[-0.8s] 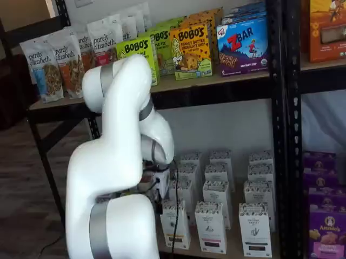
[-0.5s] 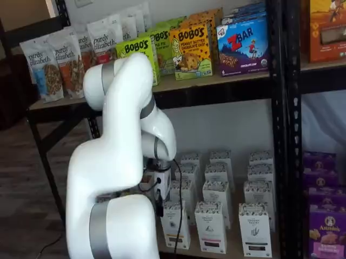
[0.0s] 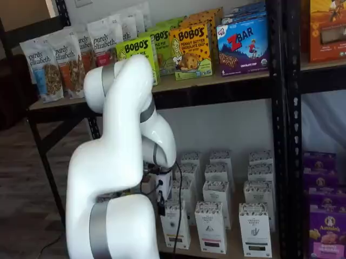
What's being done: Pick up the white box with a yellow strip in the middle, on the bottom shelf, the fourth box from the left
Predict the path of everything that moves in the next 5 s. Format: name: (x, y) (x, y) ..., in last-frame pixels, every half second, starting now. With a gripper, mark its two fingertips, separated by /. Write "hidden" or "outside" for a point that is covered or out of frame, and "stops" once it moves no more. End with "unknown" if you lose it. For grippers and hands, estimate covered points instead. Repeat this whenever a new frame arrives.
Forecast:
gripper: (162, 210)/(168, 194) (165, 207)/(170, 192) (168, 208)/(173, 192) (170, 209)/(175, 194) (173, 212)/(177, 198) (172, 215)/(177, 200) (173, 216)/(177, 200) (174, 214)/(177, 202) (174, 214)/(178, 201) (174, 213)/(177, 203) (175, 212)/(177, 204)

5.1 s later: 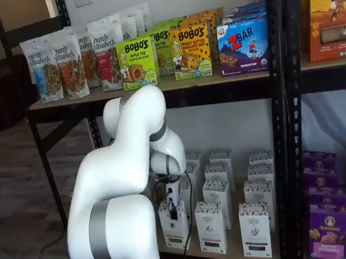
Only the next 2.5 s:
white box with yellow strip: (175, 224) (174, 228) (172, 235) (170, 239) (167, 234) (160, 222)
gripper: (174, 212)/(177, 204) (173, 216)/(176, 207) (171, 225)/(174, 216) (169, 229)/(172, 219) (163, 223)/(166, 213) (152, 203)/(156, 193)

